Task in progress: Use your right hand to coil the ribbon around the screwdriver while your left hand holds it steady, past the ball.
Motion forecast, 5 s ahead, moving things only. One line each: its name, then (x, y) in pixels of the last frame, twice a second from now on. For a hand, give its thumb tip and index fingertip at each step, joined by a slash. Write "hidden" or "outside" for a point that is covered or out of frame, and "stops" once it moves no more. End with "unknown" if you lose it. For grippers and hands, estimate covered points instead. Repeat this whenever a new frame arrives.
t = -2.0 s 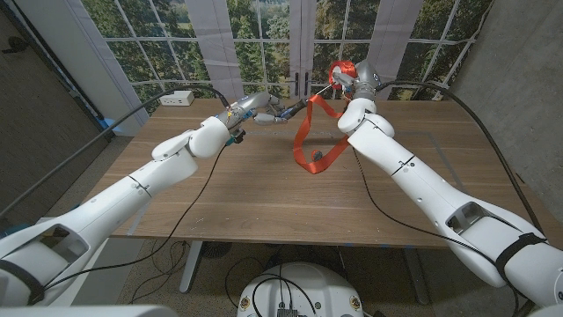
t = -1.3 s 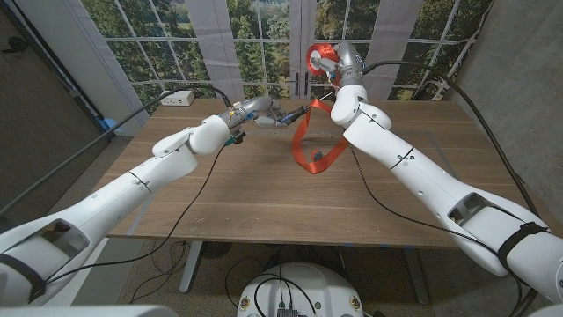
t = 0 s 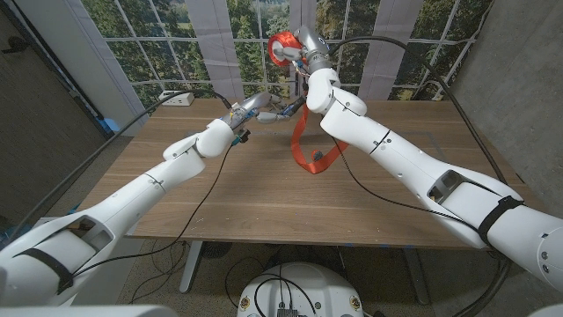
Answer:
red ribbon spool: (284, 48) (286, 51) (312, 43) (338, 56) (364, 80) (375, 107) (380, 129) (370, 119) (365, 104) (360, 92) (355, 79)
black and blue screwdriver: (300, 102) (300, 98) (301, 93) (304, 90) (307, 88) (311, 88) (314, 88) (318, 89) (320, 91) (320, 94) (320, 97)
left hand: (287, 117)/(288, 106) (288, 114)/(287, 103) (290, 112)/(288, 101) (292, 108)/(289, 97) (296, 106)/(291, 95) (299, 105)/(295, 95) (301, 106)/(298, 95) (302, 108)/(302, 97) (302, 111)/(304, 100) (300, 113)/(304, 103) (299, 116)/(305, 107)
right hand: (275, 52)/(294, 39) (277, 54)/(296, 41) (303, 46)/(324, 33) (329, 59)/(352, 47) (355, 82)/(377, 73) (366, 107)/(388, 101) (371, 128)/(391, 124) (362, 119)/(382, 114) (357, 104)/(376, 100) (352, 92)/(370, 86) (348, 79)/(365, 73)

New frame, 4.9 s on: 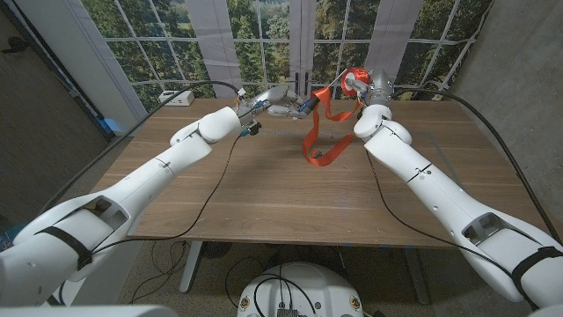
red ribbon spool: (355, 82) (355, 69) (356, 55) (337, 44) (325, 36) (331, 37) (340, 41) (355, 61) (367, 90) (374, 117) (381, 140)
black and blue screwdriver: (319, 96) (322, 102) (322, 108) (321, 111) (320, 111) (321, 107) (322, 103) (325, 99) (329, 94) (335, 89) (341, 90)
left hand: (299, 114)/(304, 106) (299, 121)/(306, 113) (298, 124)/(307, 117) (299, 126)/(307, 119) (299, 125)/(307, 118) (300, 122)/(307, 114) (302, 118)/(307, 110) (306, 114)/(309, 106) (311, 110)/(314, 101) (316, 107)/(319, 98) (320, 107)/(324, 98)
right hand: (348, 82)/(365, 76) (348, 69)/(366, 62) (348, 56)/(367, 48) (329, 46)/(348, 34) (317, 38)/(337, 26) (321, 41)/(343, 27) (331, 46)/(352, 30) (344, 66)/(367, 52) (357, 92)/(381, 82) (365, 117)/(388, 111) (372, 139)/(394, 135)

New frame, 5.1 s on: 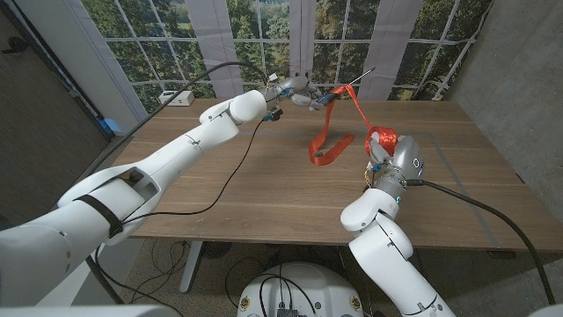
red ribbon spool: (382, 143) (392, 160) (390, 155) (385, 143) (388, 133) (395, 125) (397, 112) (393, 98) (387, 83) (375, 67) (358, 52)
black and blue screwdriver: (342, 91) (346, 92) (346, 95) (347, 100) (346, 102) (345, 104) (343, 106) (339, 111) (336, 117) (333, 122) (333, 123)
left hand: (320, 107)/(325, 99) (321, 107)/(326, 100) (320, 109)/(327, 102) (319, 112)/(327, 105) (318, 114)/(326, 107) (315, 116)/(324, 109) (311, 119)/(320, 113) (307, 123)/(316, 118) (304, 126)/(314, 122) stops
right hand: (373, 142)/(395, 138) (384, 158)/(403, 158) (382, 153)/(401, 153) (377, 142)/(396, 140) (380, 132)/(399, 130) (387, 125)/(406, 122) (389, 113)/(408, 109) (386, 99)/(405, 92) (379, 84)/(399, 77) (367, 69)/(387, 59) (350, 55)/(371, 42)

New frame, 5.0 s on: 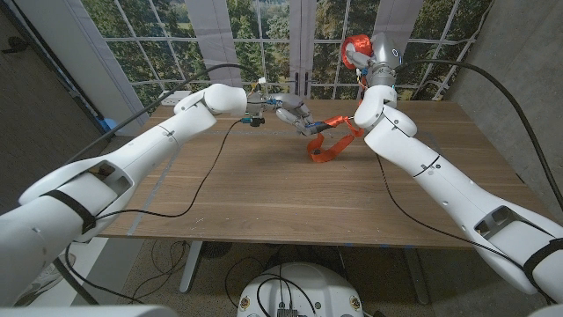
red ribbon spool: (357, 51) (344, 44) (344, 46) (353, 54) (365, 74) (377, 99) (387, 124) (392, 142) (396, 153) (397, 150) (393, 139)
black and blue screwdriver: (333, 123) (333, 117) (334, 108) (336, 101) (338, 97) (342, 97) (346, 97) (348, 98) (350, 98) (351, 100) (353, 106)
left hand: (304, 129)/(312, 126) (306, 126)/(313, 120) (307, 118)/(314, 111) (310, 113)/(316, 106) (313, 111)/(319, 103) (317, 111)/(323, 103) (319, 111)/(326, 104) (321, 111)/(327, 104) (322, 110)/(328, 104) (323, 112)/(330, 106) (323, 116)/(331, 111)
right hand: (348, 54)/(369, 41) (335, 47)/(356, 34) (335, 49)/(357, 36) (343, 57)/(366, 45) (356, 76)/(379, 65) (368, 100)/(391, 93) (378, 124)/(400, 120) (384, 141)/(405, 139) (388, 152)/(409, 151) (389, 149)/(409, 148) (385, 139)/(405, 137)

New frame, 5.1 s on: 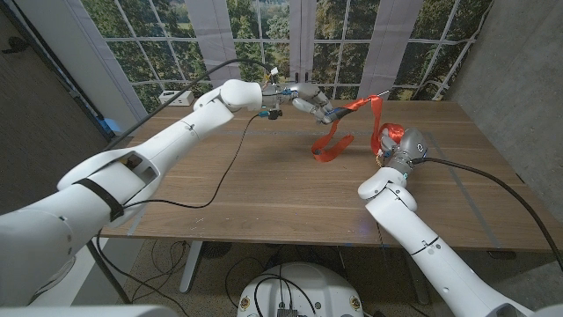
red ribbon spool: (392, 137) (397, 126) (401, 115) (406, 103) (410, 92) (408, 80) (395, 70) (388, 69) (393, 75) (397, 82) (400, 89)
black and blue screwdriver: (353, 107) (353, 111) (352, 115) (347, 123) (346, 134) (345, 143) (343, 144) (336, 138) (329, 134) (328, 132) (326, 130)
left hand: (323, 117)/(332, 112) (322, 121)/(332, 116) (318, 124)/(330, 120) (313, 129)/(324, 127) (310, 139)/(320, 141) (308, 146)/(317, 150) (307, 146)/(315, 148) (303, 142)/(311, 141) (300, 139)/(307, 136) stops
right hand: (384, 137)/(404, 135) (390, 126)/(408, 122) (393, 116)/(412, 111) (398, 104)/(417, 98) (402, 94)/(421, 86) (399, 82)/(419, 73) (386, 72)/(407, 61) (379, 72)/(402, 60) (384, 78)/(406, 66) (388, 85)/(409, 74) (392, 92)/(413, 82)

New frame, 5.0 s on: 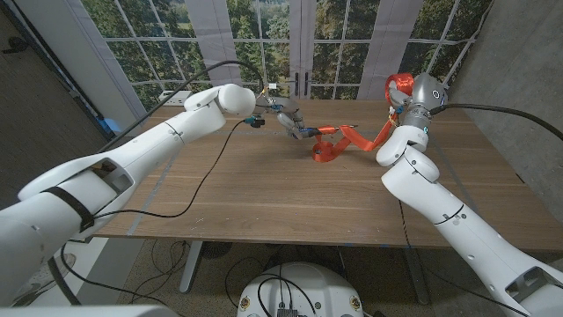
red ribbon spool: (400, 89) (397, 106) (393, 122) (394, 131) (387, 146) (381, 154) (378, 154) stops
black and blue screwdriver: (326, 130) (324, 131) (321, 131) (318, 140) (315, 148) (312, 154) (308, 159) (304, 164) stops
left hand: (298, 137)/(304, 134) (296, 137)/(303, 134) (294, 137)/(301, 134) (291, 141)/(298, 138) (288, 145)/(296, 142) (287, 143)/(298, 135) (286, 139)/(301, 123) (290, 134)/(305, 110) (304, 124)/(302, 94) (303, 109)/(297, 84) (297, 97)/(294, 80)
right hand: (392, 92)/(413, 82) (389, 105)/(409, 99) (386, 119)/(405, 115) (387, 128)/(405, 125) (381, 145)/(399, 142) (374, 151)/(395, 152) (369, 149)/(396, 155) (364, 145)/(396, 154) (360, 131)/(388, 132) (362, 122)/(379, 117) (367, 119)/(372, 112)

